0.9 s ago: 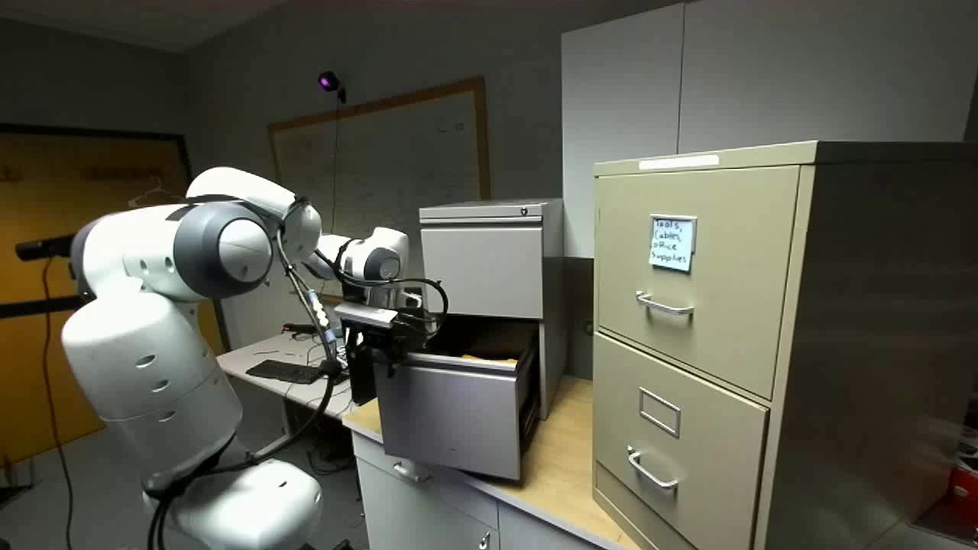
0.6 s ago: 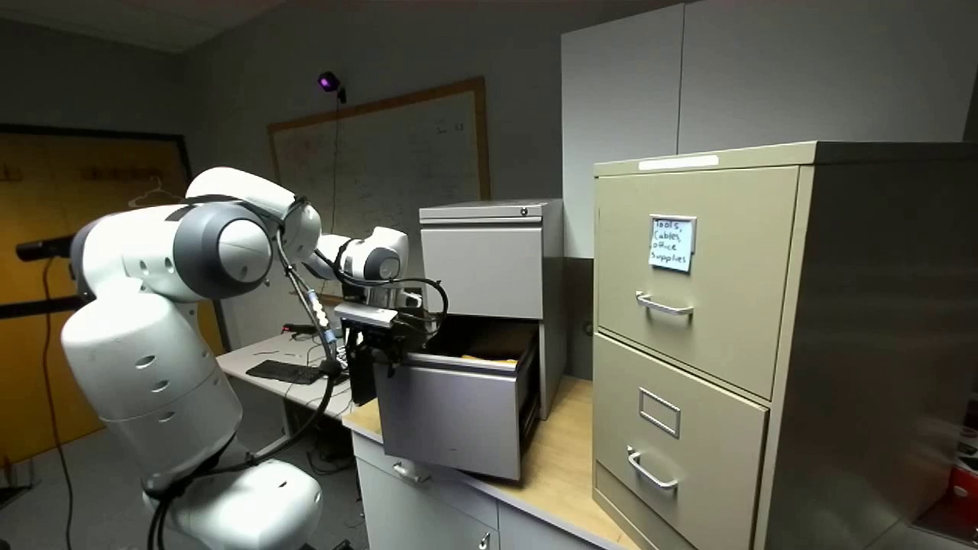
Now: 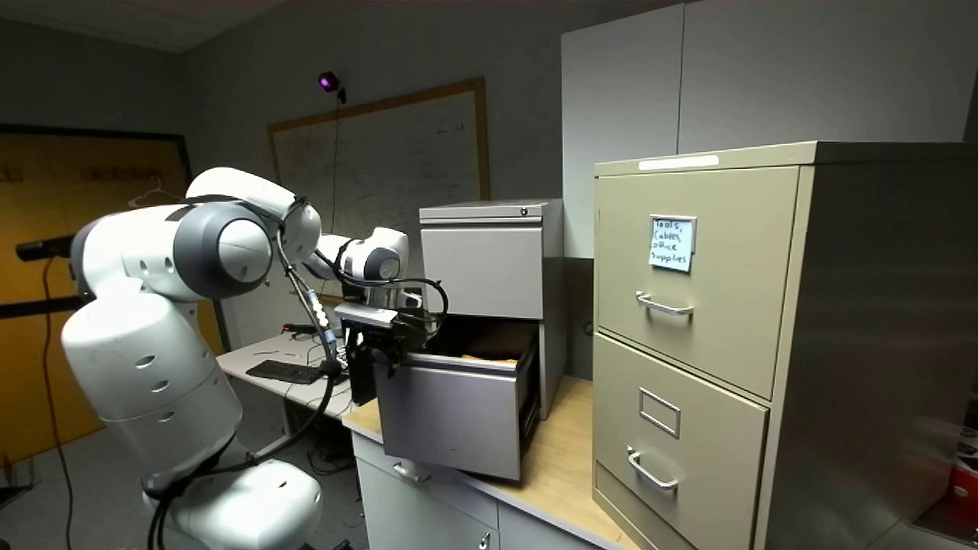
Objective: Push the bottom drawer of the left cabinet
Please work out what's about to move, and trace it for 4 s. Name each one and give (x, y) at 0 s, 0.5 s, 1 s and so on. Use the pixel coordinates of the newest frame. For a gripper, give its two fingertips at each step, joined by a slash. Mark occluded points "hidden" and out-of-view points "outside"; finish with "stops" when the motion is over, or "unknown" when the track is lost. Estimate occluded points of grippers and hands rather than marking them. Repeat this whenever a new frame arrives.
gray cabinet drawer: (455, 400) (455, 400) (455, 400) (458, 397) (462, 393) (469, 388) (475, 382) (480, 375) (485, 369)
gripper: (391, 376)/(360, 368) (404, 379)/(374, 370) (427, 394)/(407, 381) (441, 400)/(438, 395) (458, 387)/(458, 387) (467, 371)/(467, 370) (475, 345)/(475, 344) (480, 335)/(480, 335) (480, 328)/(480, 328)

